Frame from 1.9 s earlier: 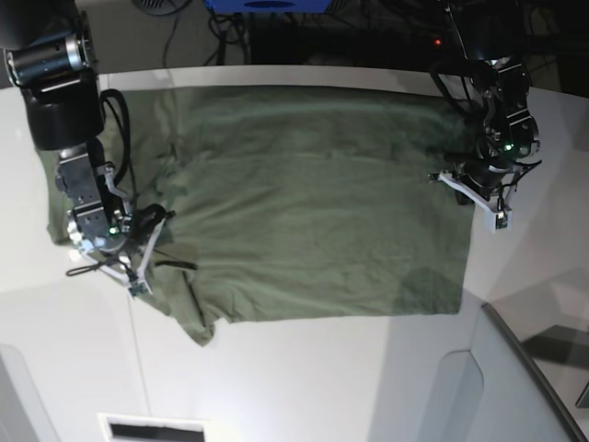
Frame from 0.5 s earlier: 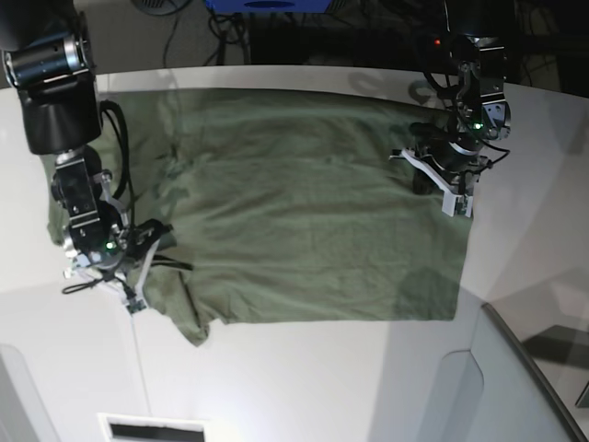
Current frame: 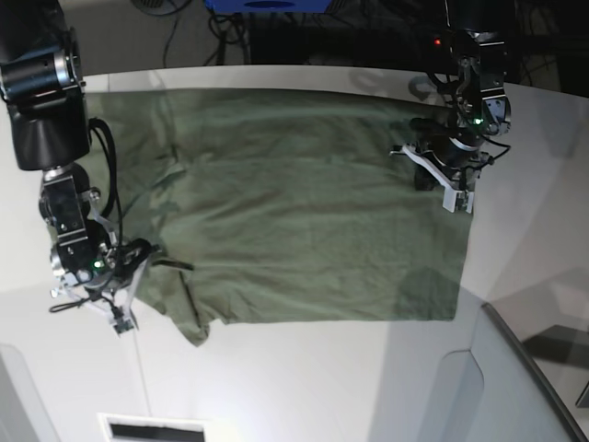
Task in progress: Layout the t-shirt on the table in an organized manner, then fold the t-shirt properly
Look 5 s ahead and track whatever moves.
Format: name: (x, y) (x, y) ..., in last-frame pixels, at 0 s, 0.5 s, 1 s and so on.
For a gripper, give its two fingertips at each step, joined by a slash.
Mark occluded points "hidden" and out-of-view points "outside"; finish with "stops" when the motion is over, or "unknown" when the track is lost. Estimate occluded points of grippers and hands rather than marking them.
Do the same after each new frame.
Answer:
robot's right gripper: (127, 285)/(125, 286) (142, 250)/(118, 260) (131, 247)/(126, 249) (126, 279)/(126, 279) (143, 249)/(122, 257) (144, 247)/(123, 255) (137, 251)/(135, 251) (135, 273)/(134, 273) (120, 269)/(119, 269) (119, 280)/(117, 280) (70, 262)/(63, 262)

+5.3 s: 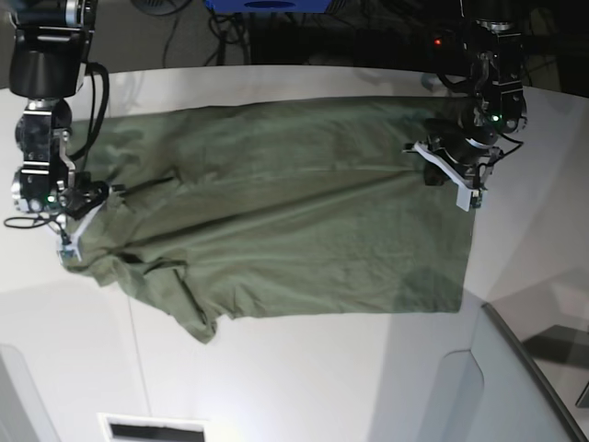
green t-shirt: (265, 207) (260, 201) (253, 195) (251, 193) (251, 193) (253, 198) (256, 203) (258, 208) (263, 205) (267, 203) (269, 203)
robot's left gripper: (431, 181)/(431, 181) (440, 170)/(440, 170) (444, 167)/(444, 167) (420, 185)/(420, 185) (402, 153)/(402, 153) (405, 156)/(405, 156) (408, 157)/(408, 157) (413, 158)/(413, 158) (427, 157)/(427, 157) (433, 168)/(433, 167) (464, 185)/(464, 185)
robot's right gripper: (89, 208)/(89, 208) (69, 182)/(69, 182) (66, 163)/(66, 163) (117, 225)/(116, 225) (135, 239)/(135, 239) (108, 258)/(108, 258) (100, 275)/(100, 275) (102, 299)/(101, 299) (81, 309)/(81, 309) (81, 293)/(81, 293) (79, 203)/(79, 203)

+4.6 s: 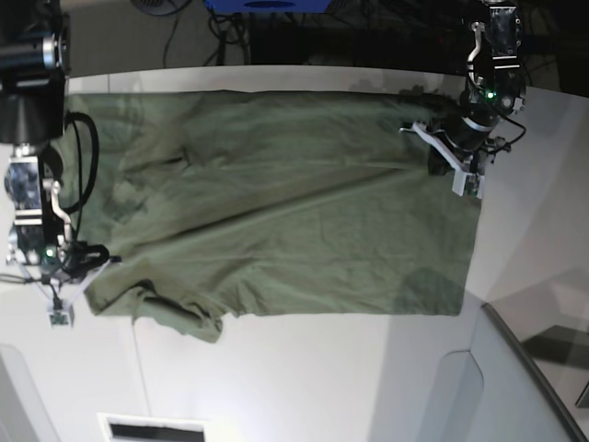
green t-shirt: (268, 203) (269, 203) (269, 203) (257, 196) (254, 192) (255, 194) (257, 194) (259, 191) (260, 191) (259, 195) (259, 197)
robot's left gripper: (434, 173)/(434, 173) (473, 184)/(473, 184) (477, 160)/(477, 160) (479, 155)/(479, 155) (475, 170)/(475, 170) (451, 139)/(451, 139) (462, 124)/(462, 124) (484, 172)/(484, 172) (496, 165)/(496, 165) (497, 161)/(497, 161) (497, 171)/(497, 171)
robot's right gripper: (83, 277)/(83, 277) (90, 200)/(90, 200) (103, 187)/(103, 187) (88, 157)/(88, 157) (83, 179)/(83, 179) (89, 157)/(89, 157) (91, 167)/(91, 167) (79, 271)/(53, 267) (86, 279)/(63, 275) (77, 269)/(76, 269) (86, 272)/(84, 272)

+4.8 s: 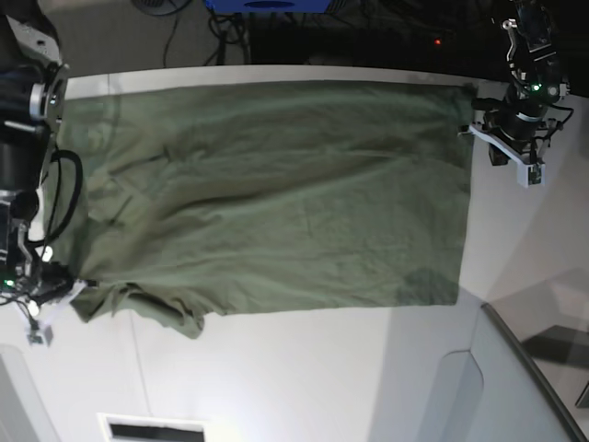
robot's left gripper: (497, 161)/(497, 161) (496, 171)/(496, 171) (497, 170)/(497, 170) (499, 170)/(499, 171) (499, 170)/(499, 170) (486, 237)/(485, 237) (480, 231)/(451, 238) (452, 239)/(451, 239) (456, 215)/(454, 215) (461, 201)/(454, 200) (508, 229)/(482, 231)
robot's right gripper: (72, 296)/(70, 296) (90, 233)/(88, 233) (89, 270)/(65, 266) (102, 267)/(80, 261) (92, 264)/(91, 264) (93, 265)/(92, 265) (92, 265)/(91, 264) stops

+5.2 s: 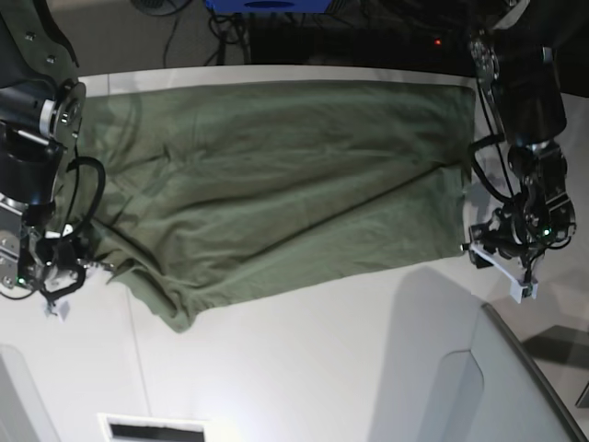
green t-shirt: (255, 187) (255, 187) (255, 187) (262, 196) (267, 207) (265, 208) (260, 199) (256, 193) (252, 190) stops
robot's left gripper: (499, 252)/(475, 257) (477, 243)/(454, 248) (462, 251)/(461, 252) (460, 294)/(459, 294) (469, 323)/(467, 324) (478, 327)/(476, 327) (481, 305)/(480, 306) (472, 259)/(471, 259) (468, 220)/(467, 220) stops
robot's right gripper: (93, 261)/(92, 261) (92, 261)/(92, 261) (92, 261)/(92, 261) (93, 274)/(93, 274) (91, 320)/(90, 320) (91, 302)/(90, 302) (78, 306)/(78, 306) (81, 280)/(81, 280) (84, 249)/(83, 249) (91, 253)/(86, 253) (116, 304)/(82, 299)

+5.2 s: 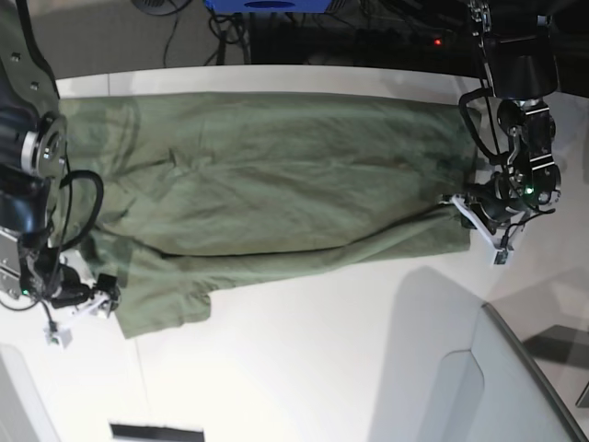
green t-shirt: (251, 190) (252, 190) (252, 190) (252, 190) (251, 190) (250, 193) (252, 197) (256, 196) (257, 183) (256, 175) (256, 173)
robot's left gripper: (467, 223)/(466, 223) (467, 222)/(465, 222) (467, 221)/(466, 220) (467, 222)/(466, 222) (467, 222)/(466, 222) (472, 244)/(471, 244) (485, 275)/(483, 274) (486, 283)/(485, 283) (481, 242)/(480, 242) (479, 226)/(478, 226) (460, 211)/(459, 211)
robot's right gripper: (117, 307)/(86, 299) (122, 292)/(91, 285) (99, 294)/(67, 285) (107, 282)/(81, 275) (100, 285)/(99, 284) (87, 321)/(87, 321) (98, 331)/(98, 331) (94, 332)/(94, 332) (76, 274)/(76, 274) (72, 241)/(71, 242) (78, 218)/(78, 218)

